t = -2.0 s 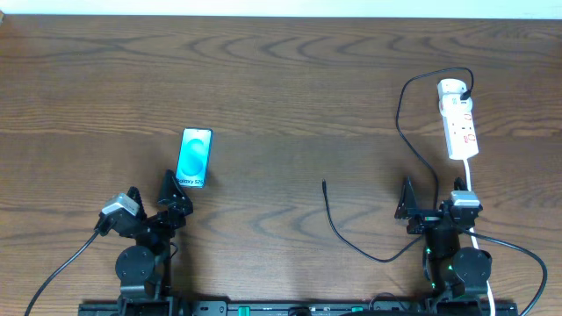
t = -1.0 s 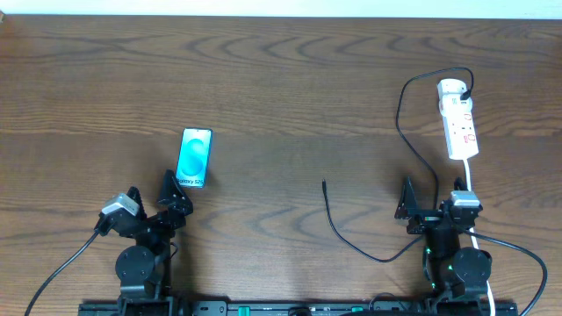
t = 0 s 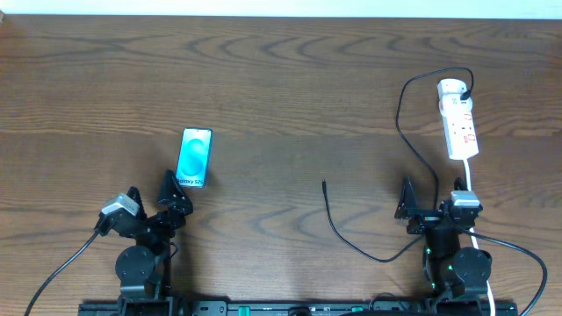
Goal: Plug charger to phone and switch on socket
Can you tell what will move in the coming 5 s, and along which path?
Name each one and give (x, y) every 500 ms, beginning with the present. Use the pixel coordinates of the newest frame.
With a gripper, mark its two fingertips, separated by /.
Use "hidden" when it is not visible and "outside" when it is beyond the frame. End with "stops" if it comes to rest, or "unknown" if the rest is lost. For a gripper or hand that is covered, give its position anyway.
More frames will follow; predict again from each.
robot's left gripper: (135, 190)/(171, 175) (123, 168)/(169, 157) (133, 99)/(183, 93) (145, 125)/(191, 121) (151, 121)/(198, 117) (167, 146)/(208, 142) (171, 160)/(210, 157) (172, 162)/(211, 159) (173, 162)/(211, 161) (174, 160)/(212, 161) (174, 156)/(212, 159)

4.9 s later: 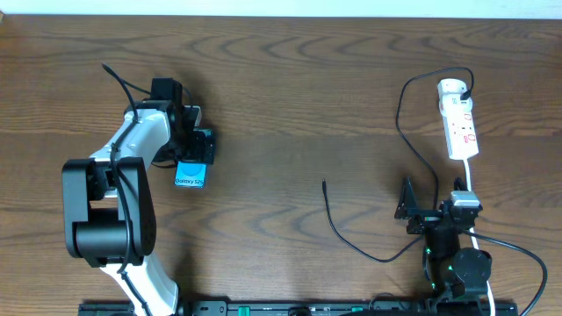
blue Galaxy phone: (194, 158) (194, 158) (193, 158) (192, 158) (192, 158) (192, 158) (192, 158) (191, 153) (188, 140) (197, 136) (209, 136)
robot's left gripper: (174, 157)/(212, 159) (177, 156)/(209, 159) (178, 156)/(209, 159) (181, 156)/(207, 159) (181, 156)/(207, 159) (181, 156)/(207, 159) (181, 156)/(207, 158) (181, 156)/(207, 158) (175, 138)/(202, 139) (182, 129)/(211, 127) (203, 144)/(223, 124)

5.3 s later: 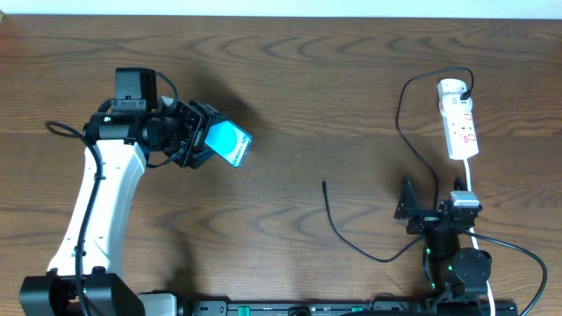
blue Galaxy phone: (218, 136) (217, 123) (220, 121) (202, 137) (182, 157) (177, 159) (177, 159) (179, 160) (185, 163) (190, 167) (195, 168)
robot's left gripper: (217, 148)/(228, 119) (222, 140)/(219, 105) (225, 138)/(220, 103) (198, 152)/(201, 120) (168, 170)/(180, 141) (163, 171)/(176, 142) (164, 170)/(176, 141) (167, 171)/(178, 142) (181, 182)/(184, 151) (188, 186)/(183, 156) (196, 186)/(190, 156)
robot's right gripper: (406, 178)/(454, 179) (406, 178)/(454, 179) (406, 178)/(454, 179) (406, 178)/(454, 179) (406, 178)/(454, 179) (412, 171)/(461, 171) (398, 123)/(445, 121) (316, 78)/(326, 84) (246, 124)/(257, 130) (224, 140)/(241, 144) (210, 149)/(231, 153)

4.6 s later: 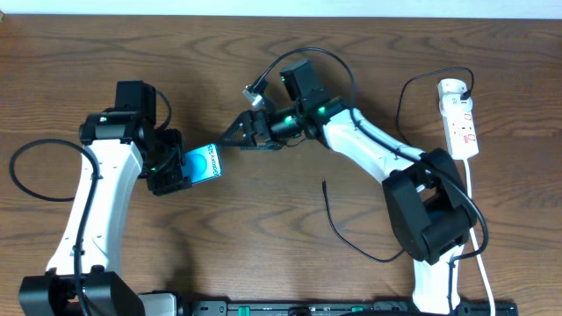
blue Galaxy phone: (191, 168) (197, 168) (199, 167) stops
robot's left gripper: (189, 186)/(184, 156) (196, 186)/(190, 156) (199, 185)/(192, 156) (199, 185)/(192, 156) (205, 184)/(197, 155) (206, 183)/(198, 155) (205, 184)/(197, 155) (205, 184)/(197, 155) (205, 183)/(197, 154) (202, 173)/(197, 158) (202, 171)/(196, 144)
robot's right gripper: (220, 143)/(239, 147) (207, 151)/(229, 155) (194, 157)/(217, 161) (198, 160)/(210, 162) (197, 163)/(208, 164) (197, 164)/(207, 165) (198, 164)/(206, 165) (200, 165)/(205, 166) (201, 165)/(204, 166) stops

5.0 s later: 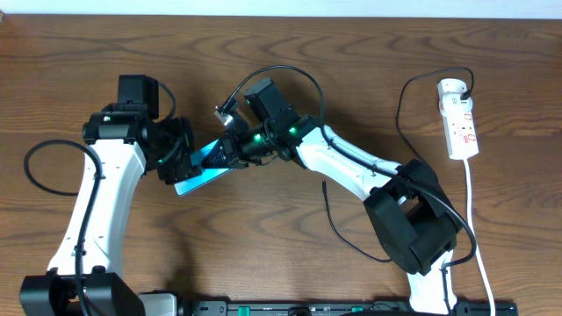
blue Galaxy phone: (203, 166) (251, 125) (256, 93) (234, 76) (221, 84) (214, 81) (210, 82) (206, 84) (202, 85) (188, 85) (174, 84)
robot's left gripper: (202, 171)/(196, 144) (213, 144)/(217, 101) (214, 126)/(225, 88) (204, 102)/(215, 66) (199, 91)/(203, 68) (197, 91)/(197, 67) (196, 83)/(196, 72) (195, 78)/(195, 74) (193, 78)/(193, 77) (194, 79)/(194, 78) (166, 78)/(166, 76)
robot's right gripper: (204, 165)/(204, 166) (245, 131)/(245, 132) (267, 77)/(267, 77) (230, 77)/(230, 77) (215, 84)/(215, 84) (208, 81)/(208, 81) (204, 83)/(204, 84) (201, 84)/(201, 84) (197, 83)/(198, 91) (191, 67)/(198, 108) (220, 56)/(227, 92)

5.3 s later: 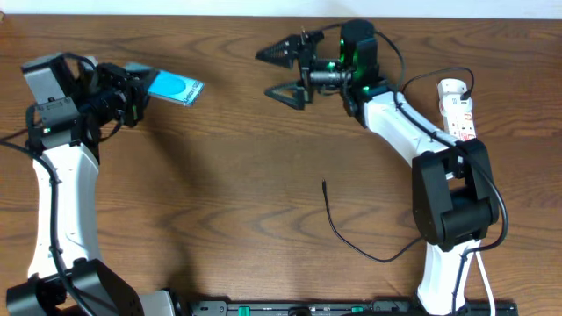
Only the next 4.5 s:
blue Galaxy phone: (165, 84) (195, 91) (234, 107) (246, 116) stops
robot's left gripper: (158, 73)/(158, 71) (187, 75)/(187, 74) (245, 97)/(246, 96) (253, 104)/(253, 103) stops
robot's right gripper: (258, 58)/(265, 91) (290, 122)/(320, 140) (325, 152)/(368, 149) (325, 175)/(366, 172) (310, 194)/(344, 191) (316, 196)/(338, 196) (313, 197)/(334, 197) (315, 195)/(333, 195) stops

